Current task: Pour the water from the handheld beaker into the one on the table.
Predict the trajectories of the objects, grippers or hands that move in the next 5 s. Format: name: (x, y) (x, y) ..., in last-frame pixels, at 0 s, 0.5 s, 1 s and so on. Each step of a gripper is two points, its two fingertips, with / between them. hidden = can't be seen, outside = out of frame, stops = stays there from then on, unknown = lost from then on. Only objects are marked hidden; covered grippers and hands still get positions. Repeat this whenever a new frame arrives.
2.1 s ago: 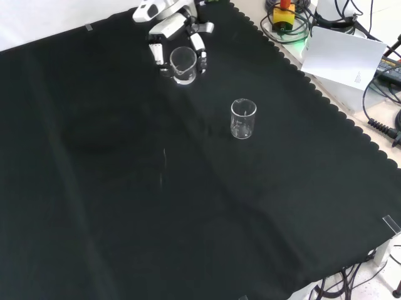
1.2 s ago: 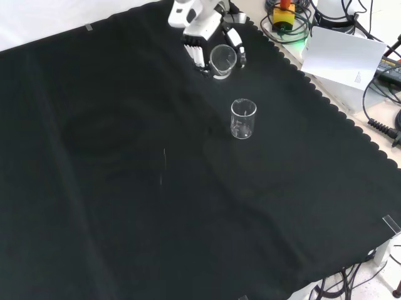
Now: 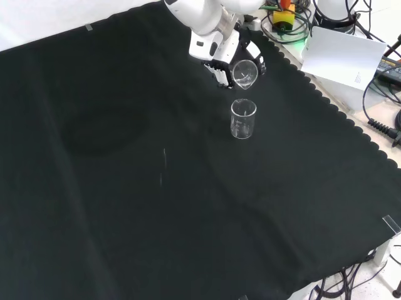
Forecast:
clear glass beaker: (244, 74) (246, 75) (243, 78) (243, 79) (245, 81) (247, 83) stops
robot gripper: (228, 87)/(263, 73) (229, 88)/(264, 73) (227, 91)/(261, 75) (227, 93)/(262, 77) (229, 95)/(264, 78) (230, 97)/(265, 79) (231, 98)/(266, 80) stops

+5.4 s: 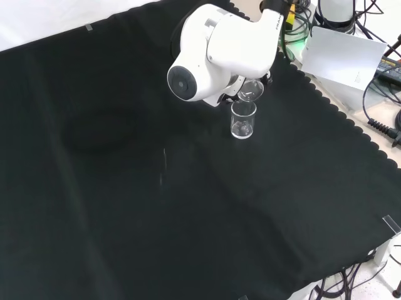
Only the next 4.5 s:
robot gripper: (232, 101)/(268, 81) (232, 101)/(268, 81) (232, 101)/(269, 81) (233, 101)/(269, 82) (234, 102)/(270, 83) (234, 103)/(271, 84) (235, 103)/(271, 84) (236, 100)/(271, 82) (236, 99)/(271, 80) (232, 92)/(267, 74)

